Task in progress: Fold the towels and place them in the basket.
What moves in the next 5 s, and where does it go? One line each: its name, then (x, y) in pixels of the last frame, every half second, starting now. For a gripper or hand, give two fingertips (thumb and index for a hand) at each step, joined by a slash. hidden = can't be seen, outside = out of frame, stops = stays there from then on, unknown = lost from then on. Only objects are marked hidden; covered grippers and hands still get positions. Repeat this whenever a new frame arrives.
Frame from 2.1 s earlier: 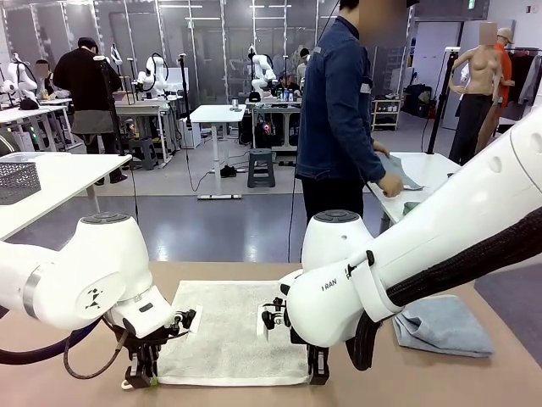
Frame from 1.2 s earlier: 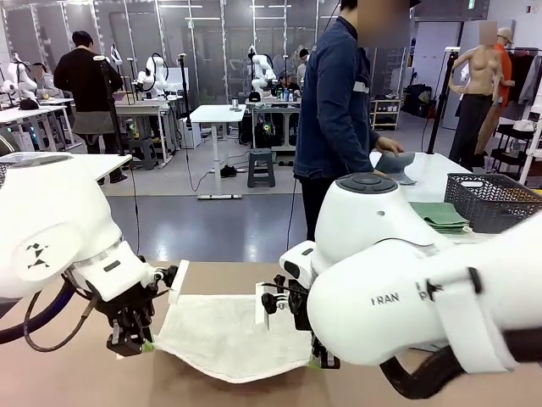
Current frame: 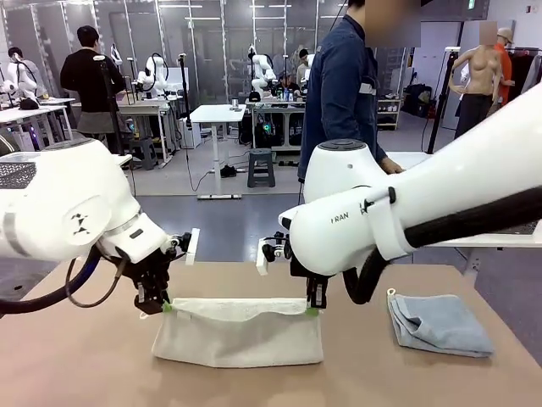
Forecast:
hand on the left: (401, 170)/(403, 176) (404, 159)/(408, 167) outside outside outside outside outside outside outside outside outside
robot's left gripper: (166, 314)/(167, 310) (176, 299)/(177, 296) (181, 297)/(181, 294) (175, 302)/(175, 299) (177, 307)/(176, 291) (178, 305)/(177, 286) (176, 299)/(176, 273) (177, 299)/(177, 273) (172, 282)/(162, 257) (125, 289)/(107, 260) (92, 270)/(71, 239)
robot's right gripper: (311, 314)/(311, 314) (304, 303)/(304, 304) (304, 298)/(304, 298) (308, 298)/(308, 298) (308, 291)/(306, 303) (310, 285)/(308, 301) (312, 274)/(309, 299) (311, 274)/(308, 300) (333, 285)/(312, 308) (341, 306)/(308, 319) (329, 309)/(294, 317)

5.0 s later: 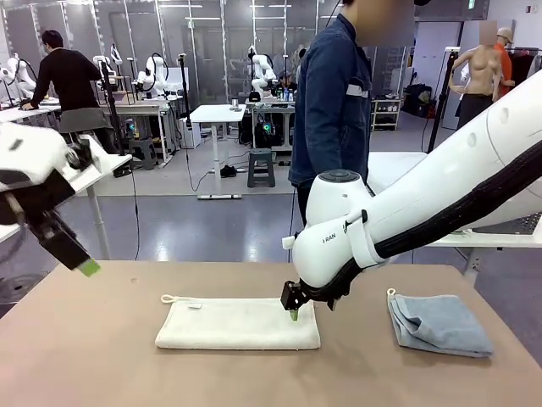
white towel: (240, 324) (240, 324) (240, 324) (240, 324) (240, 324) (241, 324) (243, 324) (245, 324) (271, 322) (298, 321) (281, 317)
dark plastic basket: (495, 204) (495, 204) (486, 202) (449, 184) (429, 175) (423, 174) hidden hidden hidden hidden hidden
stack of green towels: (435, 217) hidden hidden hidden hidden (435, 217) hidden hidden hidden (429, 151) hidden
hand on the left: outside outside outside outside outside outside outside (426, 161)/(429, 170) (434, 146)/(432, 155) (441, 131)/(436, 139) outside
hand on the right: outside (425, 160)/(435, 159) (433, 165)/(441, 163) (416, 165)/(425, 162) outside outside outside outside outside (401, 151)/(407, 153) outside
robot's left gripper: (92, 270)/(71, 239) (52, 223)/(33, 196) (53, 229)/(35, 202) stops
robot's right gripper: (329, 309)/(294, 317) (330, 311)/(295, 319) (331, 313)/(296, 320) (339, 321)/(302, 322) (333, 323)/(296, 322) (317, 328)/(311, 328) (312, 323)/(309, 323) (309, 323)/(307, 323) (316, 319)/(314, 319) (355, 291)/(353, 291) (317, 277)/(315, 278)

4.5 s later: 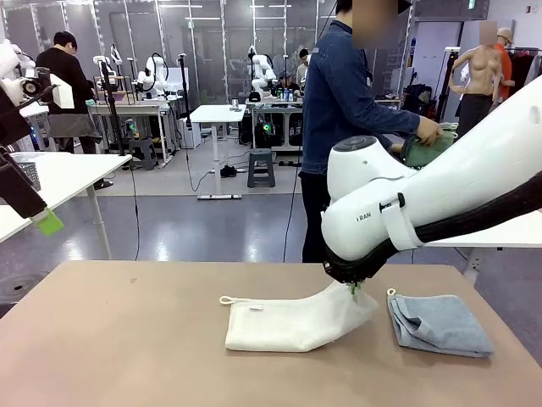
white towel: (298, 321) (281, 317) (270, 318) (268, 322) stops
hand on the left: (441, 131)/(436, 139) outside outside outside outside outside (343, 239)/(337, 246) (341, 231)/(335, 238) (338, 228)/(332, 235) (300, 230)/(294, 237) (253, 233)/(248, 241)
robot's right gripper: (355, 291)/(353, 291) (317, 277)/(315, 278) (269, 286)/(267, 286) (256, 297)/(253, 297) (266, 292)/(231, 296) (266, 291)/(229, 293) (268, 291)/(231, 292) (267, 291)/(230, 292) (267, 291)/(230, 292) (272, 282)/(233, 281) (310, 293)/(274, 280)

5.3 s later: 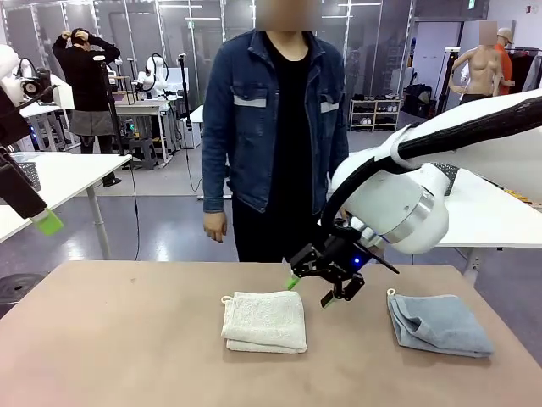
white towel: (264, 323) (264, 323) (264, 323) (264, 323) (261, 323) (256, 323) (254, 323) (252, 322) (275, 315) (312, 303) (347, 291)
hand on the left: (225, 235)/(220, 242) (236, 235)/(231, 243) (246, 236)/(242, 243) (256, 234)/(253, 242) (260, 233)/(256, 241) (261, 233)/(258, 241) (256, 234)/(252, 240) (251, 235)/(247, 240) (251, 235)/(247, 240) (254, 235)/(251, 241) (256, 234)/(253, 240)
robot's right gripper: (321, 305)/(289, 287) (319, 314)/(292, 294) (311, 321)/(287, 299) (306, 323)/(281, 301) (284, 318)/(281, 314) (285, 320)/(277, 313) (282, 317)/(280, 316) (281, 317)/(280, 316) (291, 310)/(290, 309) (322, 282)/(320, 282) (348, 268)/(347, 268)

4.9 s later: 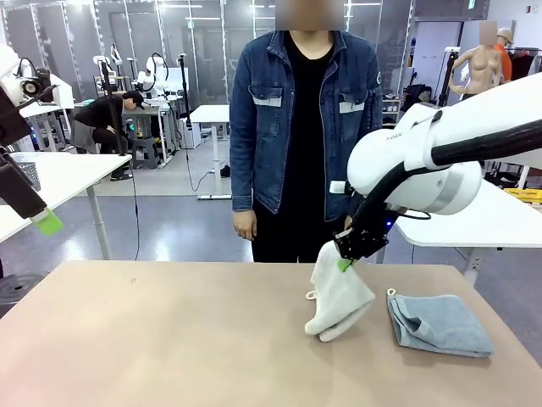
white towel: (339, 293) (382, 284) (413, 276) (420, 296) (426, 307) (433, 313) (438, 318) (438, 321) stops
hand on the left: (256, 234)/(252, 240) (257, 234)/(254, 240) (257, 234)/(254, 240) (256, 234)/(253, 240) (256, 234)/(253, 240) (257, 233)/(254, 239) (261, 233)/(258, 239) (271, 233)/(268, 239) (276, 237)/(273, 243) (274, 248)/(270, 255) (262, 258)/(257, 265)
hand on the right: (346, 235)/(350, 242) (346, 237)/(350, 242) (346, 238)/(351, 242) (344, 238)/(349, 242) (344, 238)/(349, 243) (345, 239)/(350, 243) (349, 240)/(353, 244) (356, 241)/(361, 245) (362, 243)/(366, 247) (365, 247)/(369, 251) (393, 251)/(399, 259)
robot's right gripper: (342, 269)/(340, 269) (382, 263)/(381, 263) (419, 247)/(417, 247) (424, 271)/(422, 271) (456, 291)/(454, 291) (479, 298)/(452, 300) (482, 281)/(458, 286) (484, 260)/(450, 270) (487, 264)/(454, 273) (486, 264)/(454, 273) (484, 247)/(457, 265)

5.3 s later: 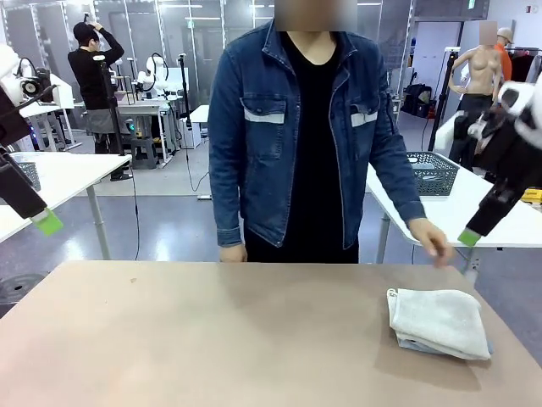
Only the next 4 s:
white towel: (439, 323) (428, 315) (417, 307) (421, 248) (429, 176) (428, 157) (424, 168) stops
light blue towel: (440, 326) (430, 324) (421, 323) (421, 262) (424, 187) (424, 167) (423, 177) stops
hand on the left: (246, 261)/(240, 269) (242, 261)/(237, 270) (238, 261)/(233, 270) (276, 256)/(269, 265) (324, 250)/(316, 258) (353, 240)/(344, 247) (365, 233)/(357, 241) (379, 236)/(368, 243) (382, 243)/(372, 251)
hand on the right: (433, 254)/(441, 267) (431, 274)/(447, 284) (430, 294)/(454, 301) (421, 242)/(442, 242) (410, 172)/(427, 164) (407, 151)/(420, 144) (401, 147)/(408, 145) outside outside
robot's left gripper: (53, 230)/(35, 203) (51, 223)/(32, 196) (17, 177)/outside stops
robot's right gripper: (485, 217)/(463, 243) (497, 152)/(481, 182) (499, 146)/(463, 166) stops

